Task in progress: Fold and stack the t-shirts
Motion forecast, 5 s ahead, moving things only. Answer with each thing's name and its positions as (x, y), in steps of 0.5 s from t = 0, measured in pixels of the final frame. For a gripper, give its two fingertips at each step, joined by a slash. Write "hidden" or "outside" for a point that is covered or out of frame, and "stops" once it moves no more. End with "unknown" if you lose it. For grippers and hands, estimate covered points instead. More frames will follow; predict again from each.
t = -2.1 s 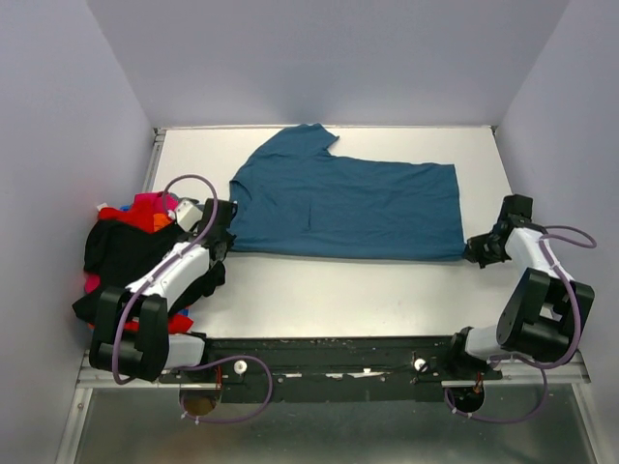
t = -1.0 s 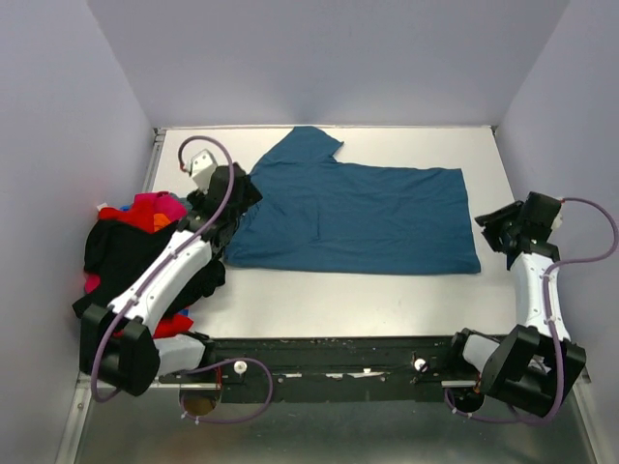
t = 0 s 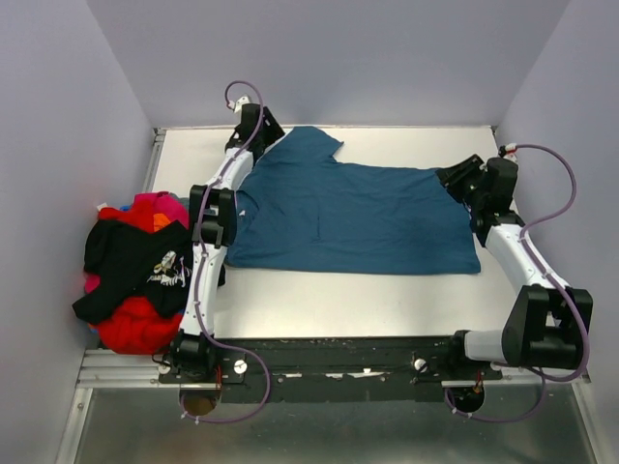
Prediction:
robot's left gripper: (263, 140)/(279, 130) (270, 144)/(281, 135) (278, 144)/(281, 141) (278, 143)/(278, 143) (278, 144)/(278, 144) (280, 143)/(280, 143) (280, 143)/(280, 143) (280, 143)/(280, 143) (279, 143)/(279, 143) (277, 134)/(277, 134) (276, 140)/(276, 140)
robot's right gripper: (439, 171)/(445, 178) (440, 169)/(446, 176) (443, 166)/(450, 174) (448, 162)/(456, 169) (456, 167)/(464, 173) (460, 169)/(466, 175) (457, 166)/(467, 175) (458, 171)/(458, 171) (458, 174)/(458, 174) (465, 163)/(465, 163) (464, 173)/(464, 173)

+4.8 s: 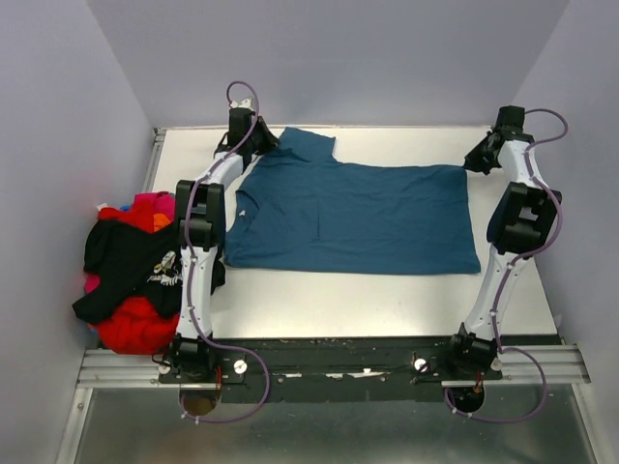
teal t-shirt: (346, 211) (347, 213) (349, 216) (349, 218) (348, 229) stops
robot's left gripper: (277, 141)/(277, 141) (274, 137)/(274, 137) (267, 146)/(267, 146) (263, 152)/(263, 152) (258, 174)/(258, 174) (257, 197)/(257, 197) (260, 222)/(260, 222) (250, 236)/(265, 230) (241, 191)/(251, 186) (245, 202)/(248, 199) (242, 202)/(245, 200)
robot's right gripper: (464, 168)/(464, 168) (467, 176)/(467, 176) (475, 178)/(475, 178) (479, 182)/(479, 182) (476, 201)/(476, 201) (478, 208)/(478, 208) (472, 219)/(482, 232) (407, 192)/(419, 201) (333, 186)/(346, 192) (312, 190)/(325, 195) (309, 197)/(309, 197)

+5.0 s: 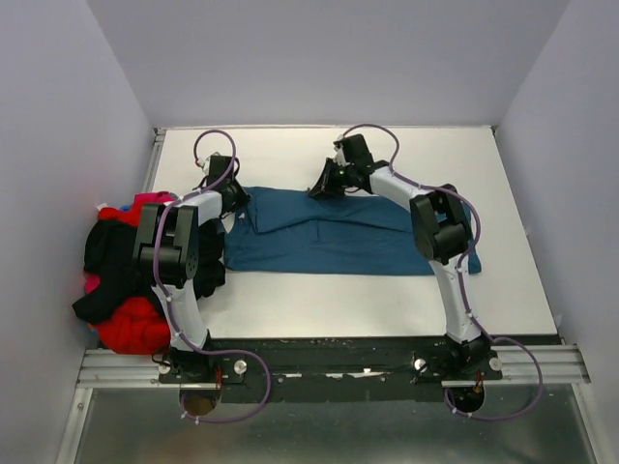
robot's left gripper: (242, 202)/(245, 200) (241, 199)/(244, 197) (240, 193)/(243, 191) (258, 188)/(259, 187) (260, 196)/(261, 196) (260, 198)/(261, 198) (259, 197)/(259, 197) stops
robot's right gripper: (309, 197)/(309, 197) (322, 217)/(322, 217) (326, 238)/(340, 242) (302, 199)/(315, 202) (285, 201)/(297, 204) (285, 218)/(290, 219) (286, 216)/(297, 211) (278, 217)/(287, 210) (284, 220)/(294, 212) (287, 221)/(293, 216) (292, 219)/(292, 219)

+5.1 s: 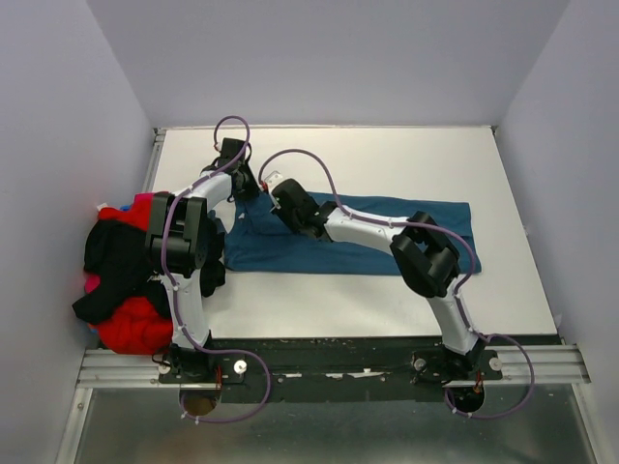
robot's left gripper: (255, 195)/(256, 194) (255, 195)/(256, 195) (255, 195)/(255, 195) (254, 195)/(254, 194) (253, 199)/(254, 198) (250, 198)/(253, 196) (249, 218)/(256, 215) (257, 254)/(266, 248) (268, 257)/(277, 252) (275, 256)/(276, 256) (276, 251)/(276, 251)
robot's right gripper: (291, 219)/(292, 217) (284, 217)/(287, 214) (287, 222)/(289, 220) (291, 225)/(291, 225) (288, 238)/(288, 238) (298, 259)/(302, 255) (320, 243)/(320, 243) (308, 240)/(308, 240) (307, 246)/(307, 246) stops

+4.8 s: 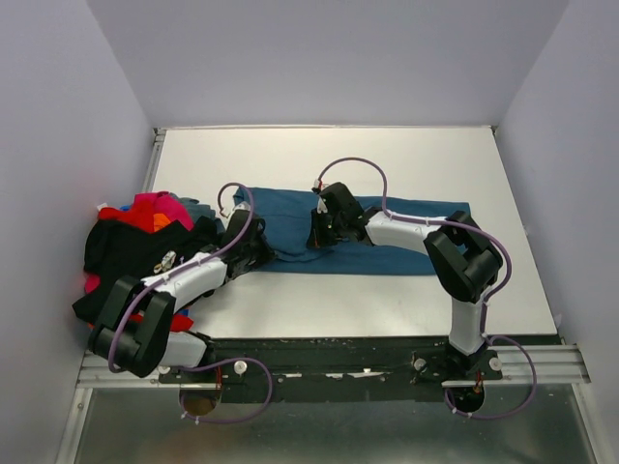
robot's left gripper: (276, 253)/(276, 253) (275, 262)/(275, 262) (277, 277)/(278, 276) (272, 273)/(282, 267) (270, 276)/(281, 271) (276, 275)/(276, 275) (276, 272)/(276, 272) (278, 272)/(278, 272) (281, 275)/(281, 275) (279, 266)/(279, 266) (270, 239)/(270, 239)
robot's right gripper: (307, 245)/(307, 245) (307, 244)/(307, 244) (309, 243)/(309, 243) (329, 235)/(334, 235) (328, 246)/(333, 246) (330, 249)/(330, 249) (331, 248)/(332, 248) (331, 246)/(331, 246) (332, 247)/(332, 247) (340, 241)/(345, 242) (393, 251)/(393, 251)

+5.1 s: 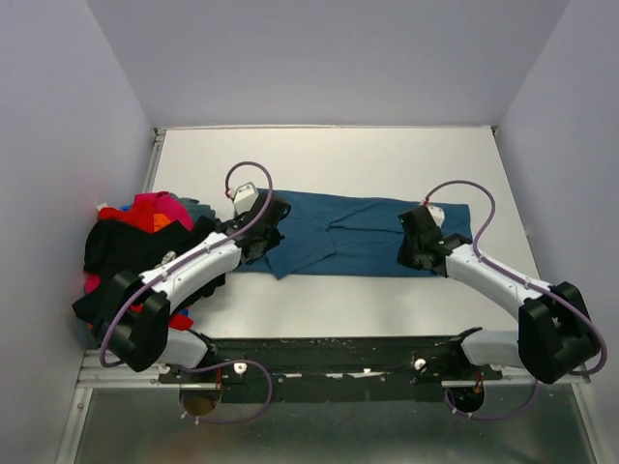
robot's left gripper: (272, 237)/(272, 237) (276, 233)/(276, 233) (294, 207)/(294, 207) (328, 175)/(328, 175) (342, 174)/(342, 174) (315, 178)/(315, 178) (313, 199)/(313, 199) (315, 188)/(315, 188) (308, 187)/(311, 186) (323, 252)/(323, 252) (326, 308)/(326, 308)
robot's right gripper: (402, 258)/(402, 258) (411, 265)/(411, 265) (387, 264)/(387, 264) (321, 282)/(321, 282) (375, 241)/(375, 241) (370, 208)/(370, 208) (372, 202)/(372, 202) (372, 201)/(372, 201) (374, 188)/(374, 188) (386, 273)/(386, 273) (395, 316)/(395, 316)

